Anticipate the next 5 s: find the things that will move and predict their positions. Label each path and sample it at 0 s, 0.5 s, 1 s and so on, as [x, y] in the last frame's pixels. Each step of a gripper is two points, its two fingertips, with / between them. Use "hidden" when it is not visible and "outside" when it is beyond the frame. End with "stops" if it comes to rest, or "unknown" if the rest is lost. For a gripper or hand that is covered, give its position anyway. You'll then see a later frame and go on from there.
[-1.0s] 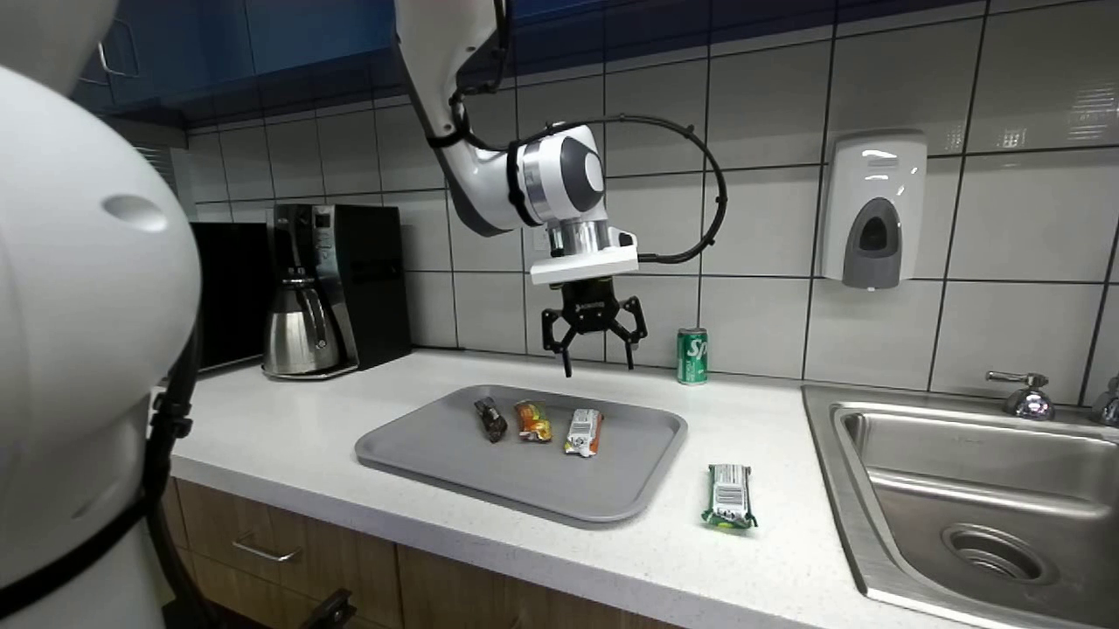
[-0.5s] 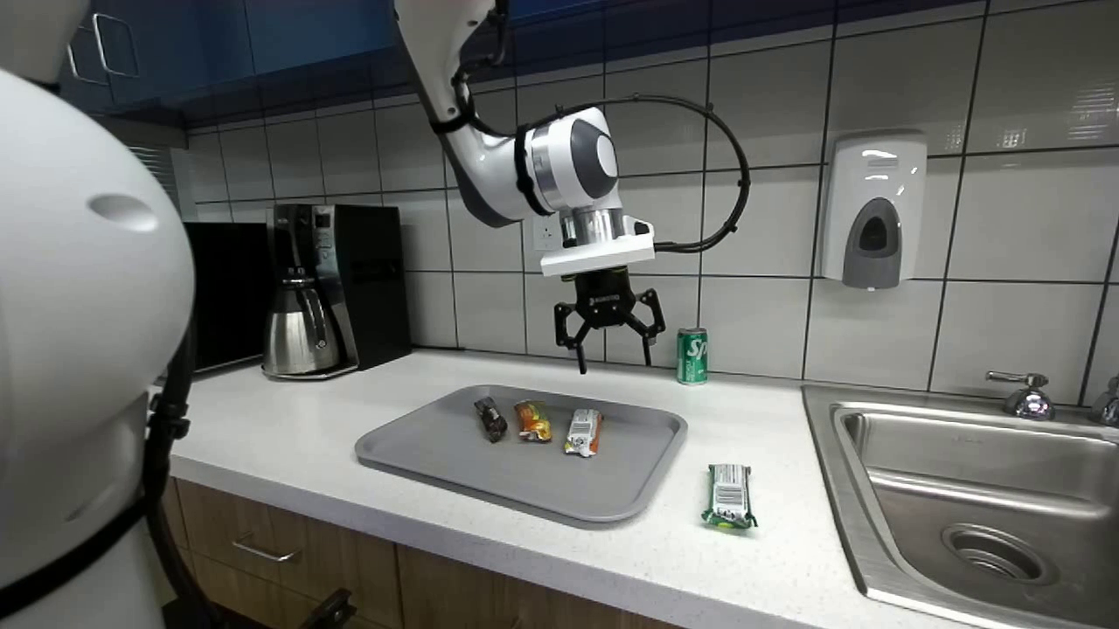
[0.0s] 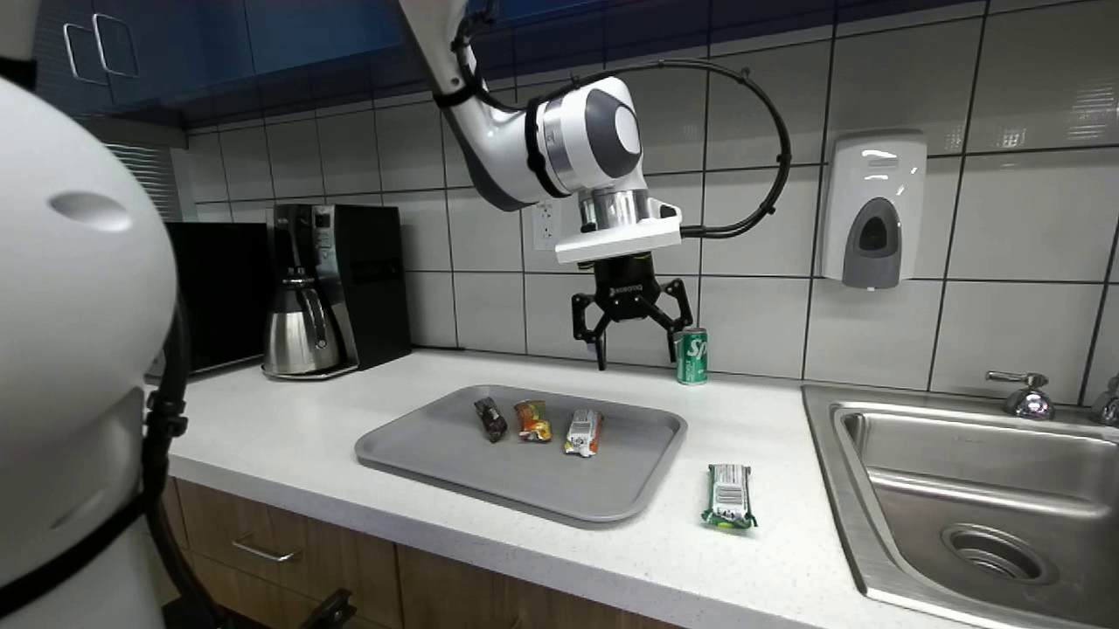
gripper: [671, 361]/[606, 370] [678, 365]/[611, 373] [678, 367]/[610, 374] [689, 368]/[620, 376] [723, 376]/[649, 382] [737, 389]/[661, 393] [755, 418]/[676, 419] [765, 450]/[684, 449] [773, 474]/[691, 470] [777, 487]/[694, 483] [760, 494]/[714, 491]

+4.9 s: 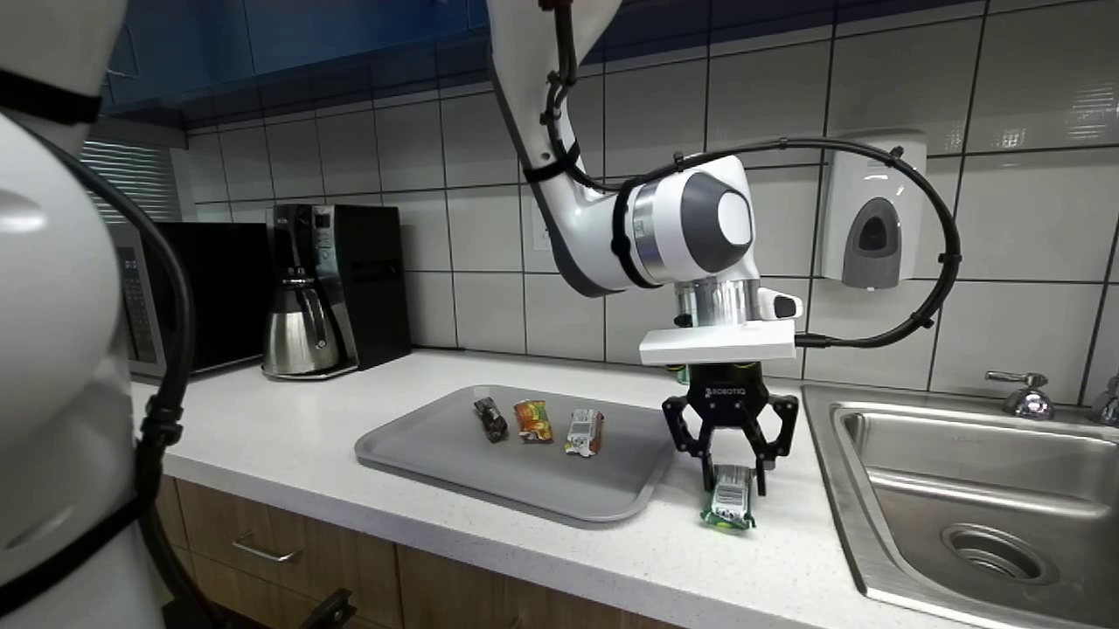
green and white snack bar: [729, 498] [732, 491] [735, 470] [710, 445] [658, 439] [632, 446] [616, 456] [605, 463] stops
gripper: [763, 493]/[710, 490] [754, 494]/[720, 492] [757, 467]/[724, 466] [735, 439]/[702, 439] [677, 431]/[648, 433] [632, 441]/[603, 443] [622, 447]/[589, 449] [640, 426]/[573, 430] [645, 381]/[577, 388] [643, 360]/[574, 366] [642, 361]/[573, 367]

